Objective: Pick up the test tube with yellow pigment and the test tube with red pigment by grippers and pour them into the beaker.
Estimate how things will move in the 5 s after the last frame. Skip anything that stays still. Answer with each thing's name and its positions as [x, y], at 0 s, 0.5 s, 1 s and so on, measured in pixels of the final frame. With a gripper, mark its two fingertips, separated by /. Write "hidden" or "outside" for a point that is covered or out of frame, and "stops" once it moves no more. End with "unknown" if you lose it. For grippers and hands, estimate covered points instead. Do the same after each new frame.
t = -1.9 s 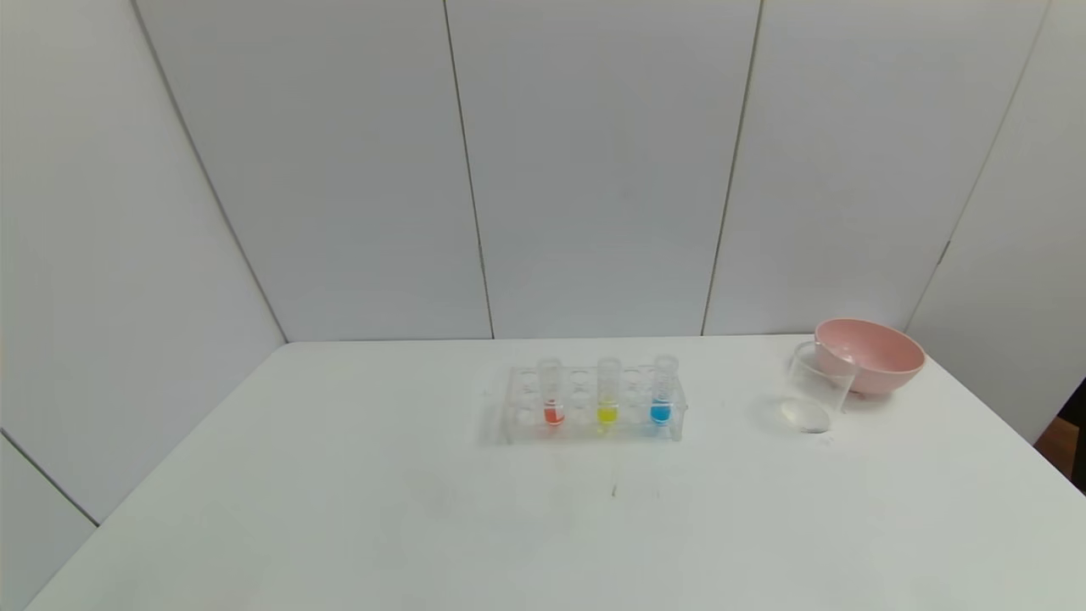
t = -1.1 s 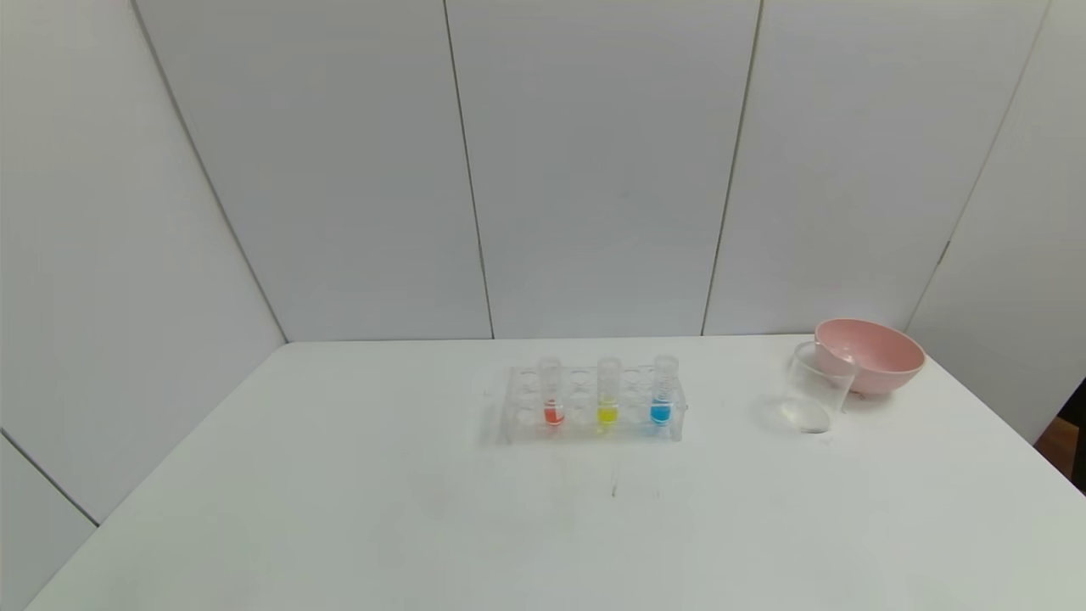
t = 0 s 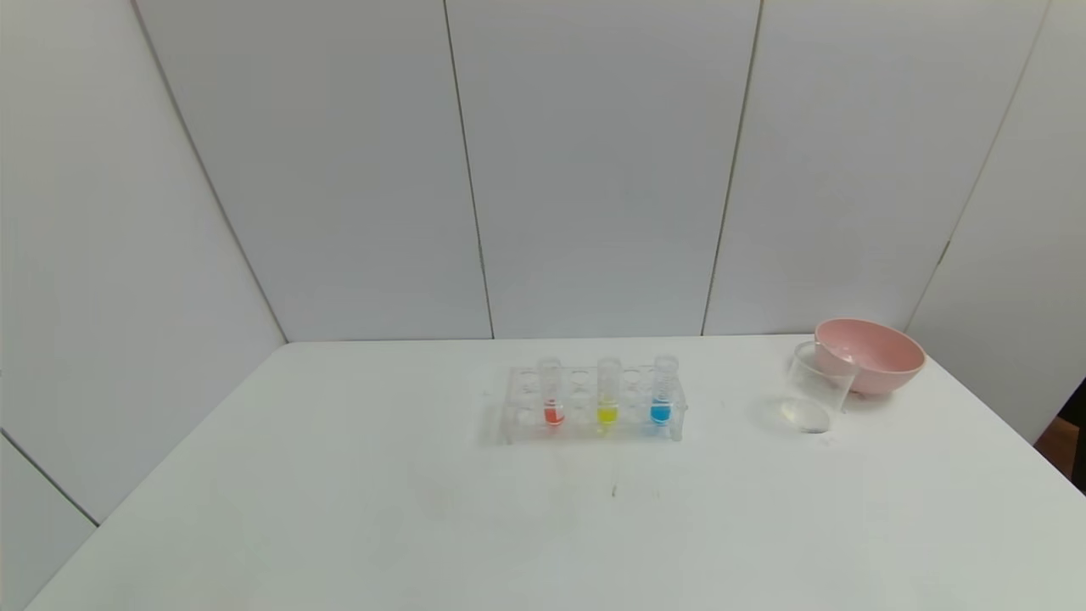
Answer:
robot's right gripper: outside outside outside [934, 444]/[1013, 411] [758, 450]/[848, 417] [618, 411]/[711, 383] [537, 388]/[624, 373] [497, 407]/[576, 392] [512, 385]/[584, 375] stops

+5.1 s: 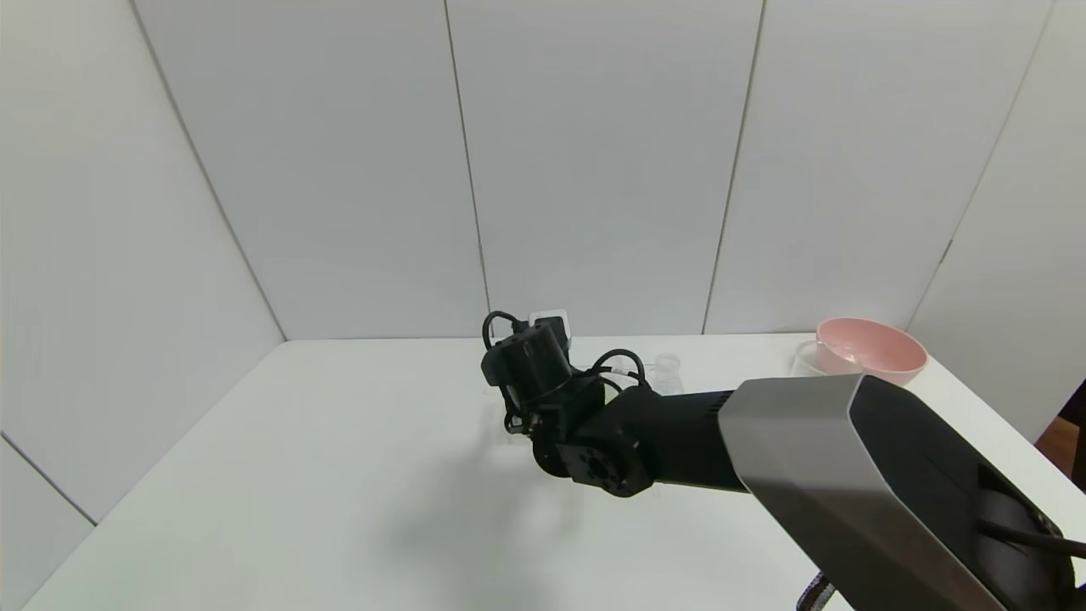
test tube with red liquid: hidden hidden hidden hidden hidden hidden [574, 412] [644, 404] [762, 391] [879, 378] [913, 366]
robot's right gripper: [523, 386]/[583, 378] [543, 384]/[561, 382] [545, 387]/[564, 385] [545, 371]/[564, 369] [540, 340]/[561, 336] [543, 341]/[564, 337] [542, 390]/[564, 381] [669, 397]/[683, 384] [814, 383]/[822, 370] [902, 368]/[909, 356] [944, 359]/[949, 347]

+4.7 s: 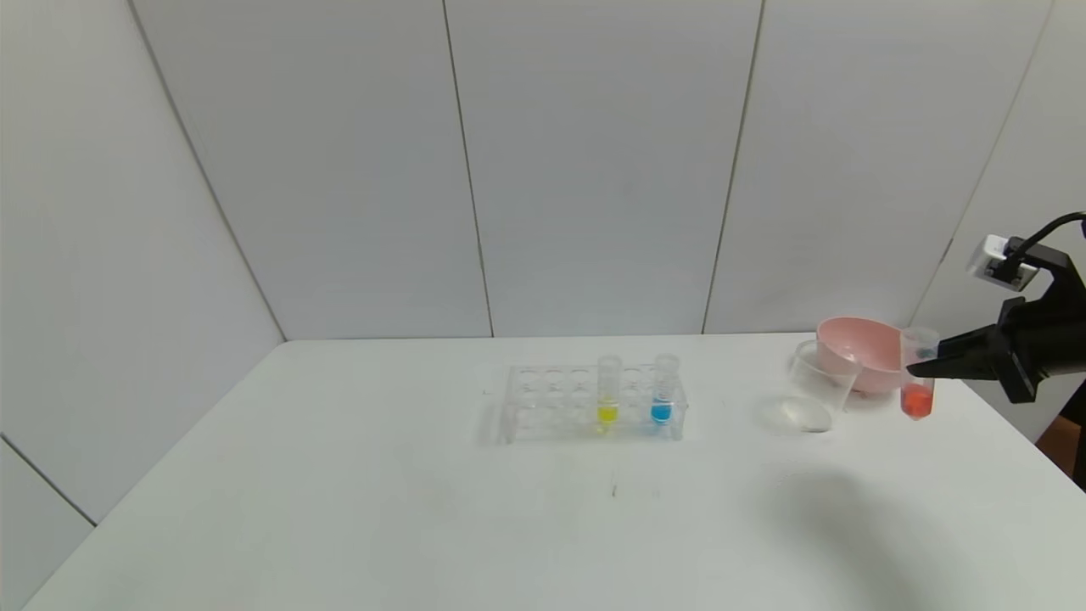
test tube with red liquid: [918, 373] [910, 362] [902, 351] [893, 341] [886, 339] [888, 336] [891, 333] [902, 331] [907, 327] [907, 325] [897, 331]
robot's right gripper: [917, 370]/[923, 357] [956, 358]/[962, 346] [916, 342]/[923, 329] [883, 341]/[890, 327] [877, 341]/[884, 326] [876, 339]/[882, 323] [880, 335]/[886, 318] [887, 335]/[892, 318] [895, 331]/[899, 313] [892, 327]/[895, 308] [884, 334]/[886, 315]

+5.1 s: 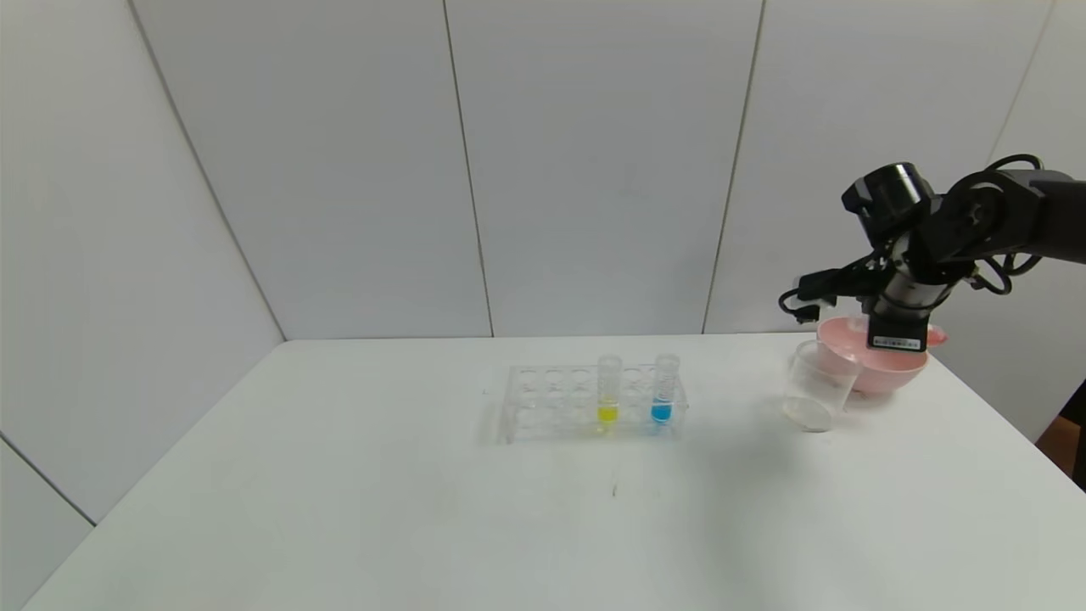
test tube with red liquid: [896, 333] [896, 336] [893, 336] [890, 336] [896, 333] [897, 329] [889, 321] [890, 313] [897, 308] [901, 279] [911, 253]
robot's right gripper: [883, 335]/[884, 317] [886, 337]/[886, 318] [878, 338]/[878, 319] [881, 340]/[879, 321] [888, 336]/[885, 316] [889, 332]/[886, 313] [882, 325]/[879, 305] [862, 318]/[863, 300] [876, 310]/[885, 293] [894, 293]/[911, 283] [901, 228]/[922, 226]

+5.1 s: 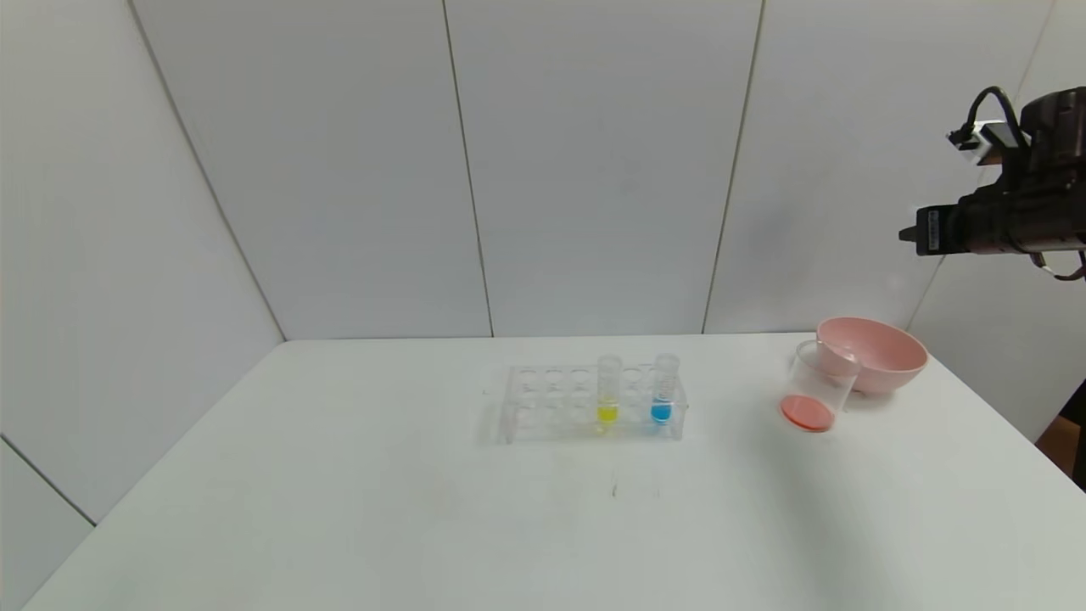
test tube with red liquid: [915, 248] [904, 272] [892, 301] [886, 323] [883, 341] [879, 351] [876, 354] [876, 355] hidden hidden [876, 355]
robot's right gripper: [904, 237]/[924, 236] [893, 259]/[912, 258] [887, 297]/[906, 297] [883, 306]/[901, 307] [876, 310]/[907, 310] [866, 307]/[920, 307] [860, 287]/[924, 286] [818, 268]/[895, 266] [744, 288]/[828, 286] [693, 331]/[786, 324] [627, 382]/[721, 375]

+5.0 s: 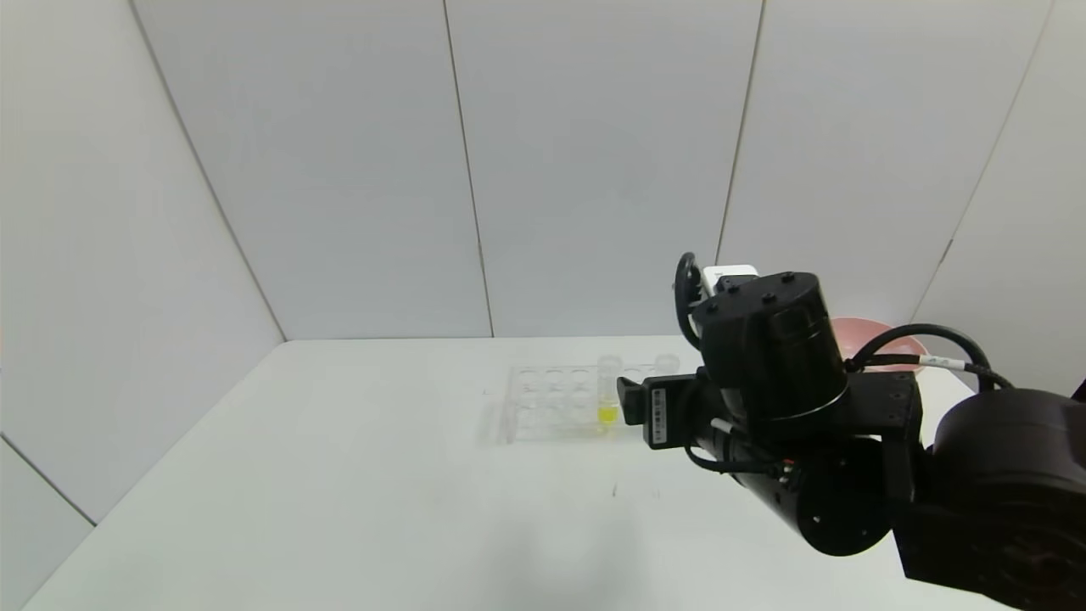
test tube with yellow liquid: [608, 395] [608, 395] hidden hidden hidden hidden hidden hidden hidden hidden [614, 351]
robot's right gripper: [627, 382]/[721, 375] [588, 400]/[676, 398] [578, 395]/[658, 393] [570, 378]/[644, 378] [568, 376]/[637, 373] [576, 369]/[644, 367] [577, 371]/[644, 369] [594, 372]/[628, 371] [602, 370]/[621, 370] [602, 369]/[622, 368] [604, 340]/[625, 339]

